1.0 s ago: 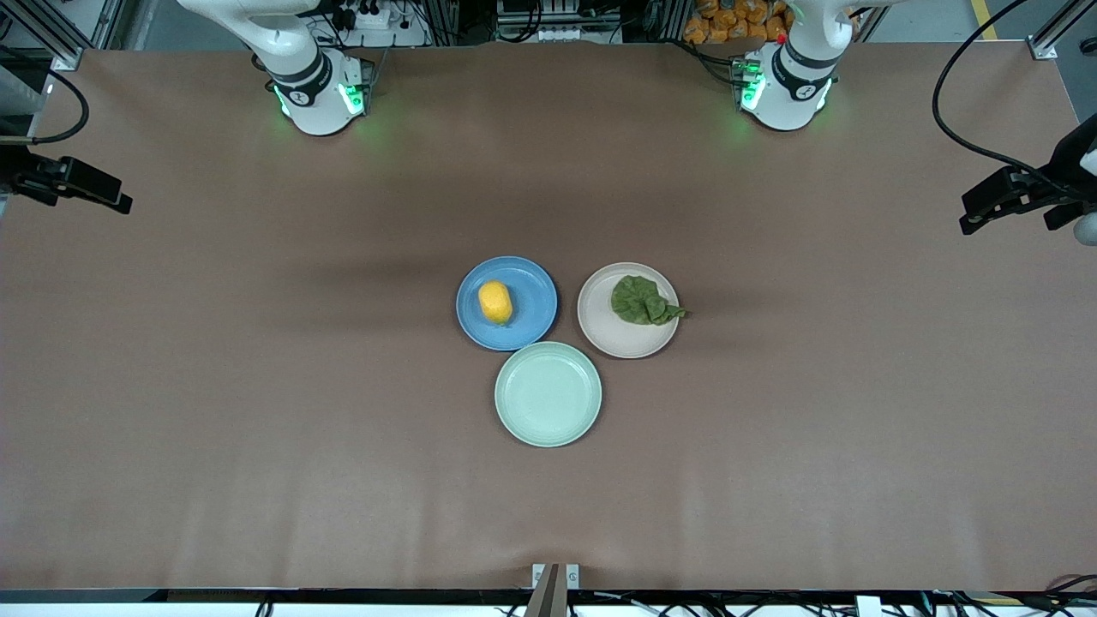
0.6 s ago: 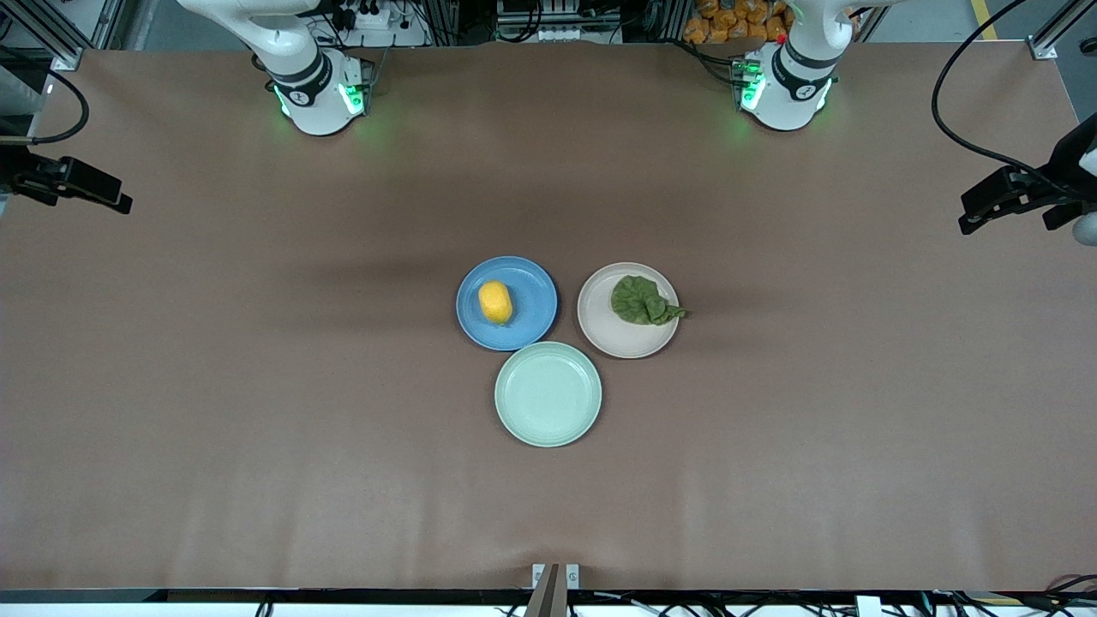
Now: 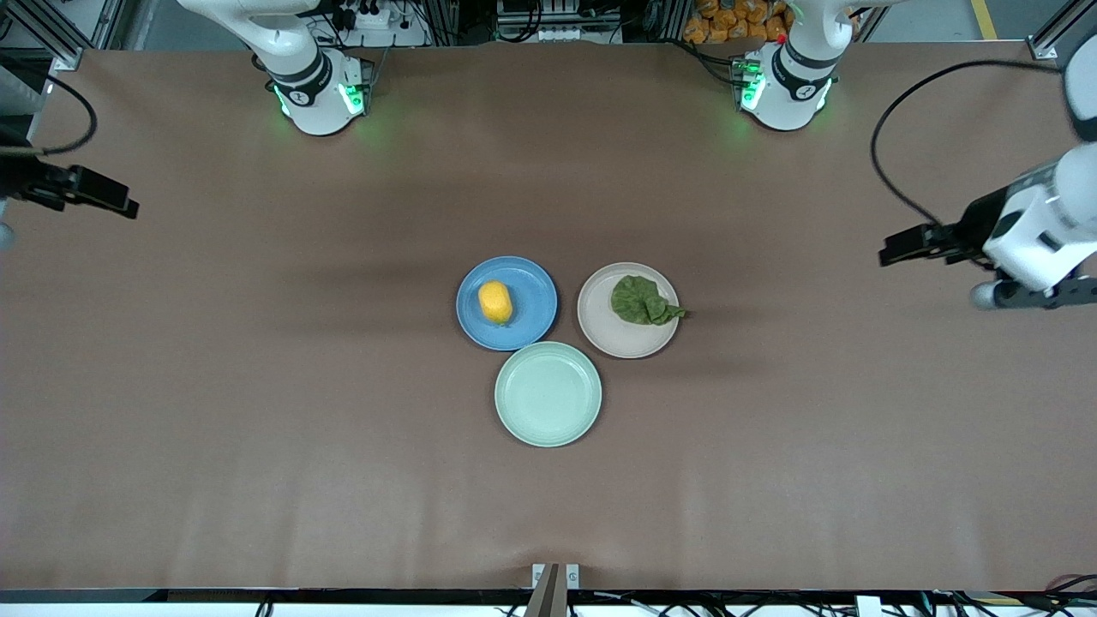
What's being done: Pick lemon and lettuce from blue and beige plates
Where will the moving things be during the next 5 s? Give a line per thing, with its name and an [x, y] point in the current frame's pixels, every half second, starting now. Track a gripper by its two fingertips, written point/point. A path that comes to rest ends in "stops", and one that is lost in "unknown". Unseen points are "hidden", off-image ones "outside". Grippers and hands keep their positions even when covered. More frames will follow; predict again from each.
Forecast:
yellow lemon: [495, 302] [495, 302] [495, 302] [495, 302] [495, 302] [495, 302] [495, 302] [495, 302] [483, 306] [428, 313] [341, 329]
green lettuce leaf: [644, 302] [644, 302] [644, 302] [644, 302] [644, 302] [644, 302] [644, 302] hidden hidden hidden [809, 338]
robot's left gripper: [887, 259]/[947, 257] [767, 284]/[821, 268] [683, 307]/[729, 284] [644, 317]/[684, 292] [634, 328]/[669, 300] [626, 316]/[660, 288] [628, 314]/[649, 297] [636, 309]/[637, 308] [630, 326]/[631, 325] [685, 347]/[686, 346] [782, 349]/[783, 348]
robot's right gripper: [68, 205]/[135, 212] [165, 243]/[225, 243] [285, 274]/[340, 264] [392, 288]/[445, 282] [446, 310]/[494, 304] [472, 311]/[516, 303] [474, 311]/[516, 302] [482, 309]/[509, 304] [471, 305]/[500, 301] [413, 315]/[443, 311] [329, 336]/[361, 331]

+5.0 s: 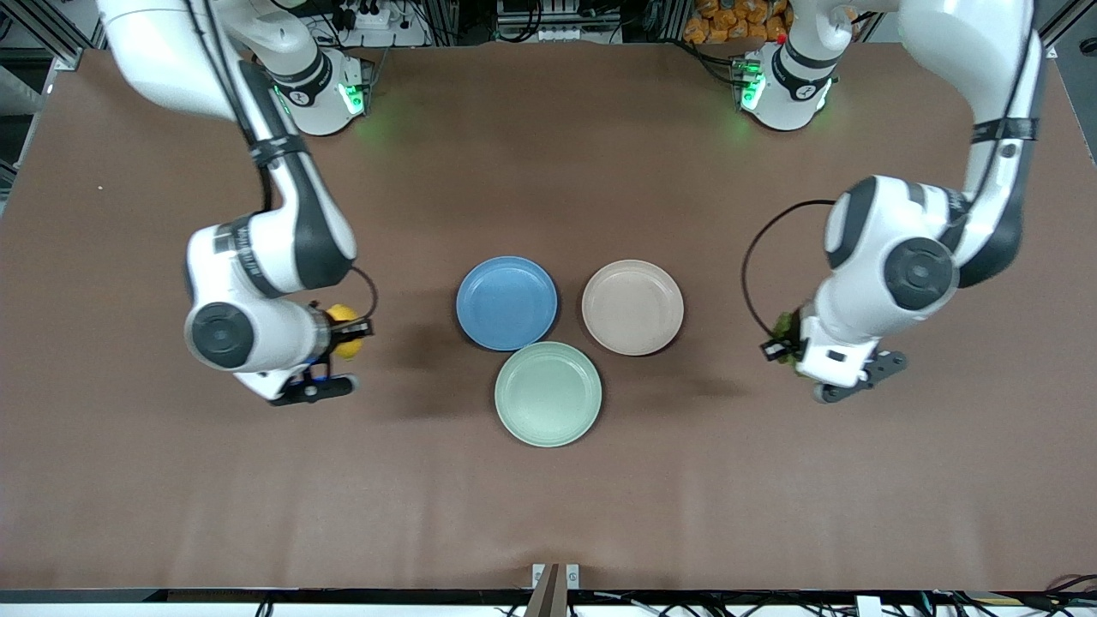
yellow lemon: [343, 329] [286, 339] [238, 347] [251, 336] [264, 326] [276, 317] stops
green lettuce leaf: [809, 338] [815, 339] [819, 341] [805, 339] [791, 337] [778, 336] stops
robot's left gripper: [778, 349]/[780, 348] [805, 349]/[806, 348] [800, 347]/[807, 344] [819, 366]/[861, 352] [887, 342]/[943, 323] [934, 291]/[1002, 277] [942, 274]/[1012, 263] [932, 262]/[1002, 252] [941, 259]/[1013, 250] [940, 250]/[1014, 246] [943, 248]/[1018, 245]
robot's right gripper: [332, 336]/[364, 330] [266, 349]/[299, 344] [226, 352]/[258, 347] [238, 324]/[267, 321] [253, 317]/[281, 313] [257, 319]/[291, 315] [242, 319]/[287, 314] [209, 322]/[259, 316] [177, 292]/[231, 284] [128, 236]/[188, 228] [67, 208]/[136, 201]

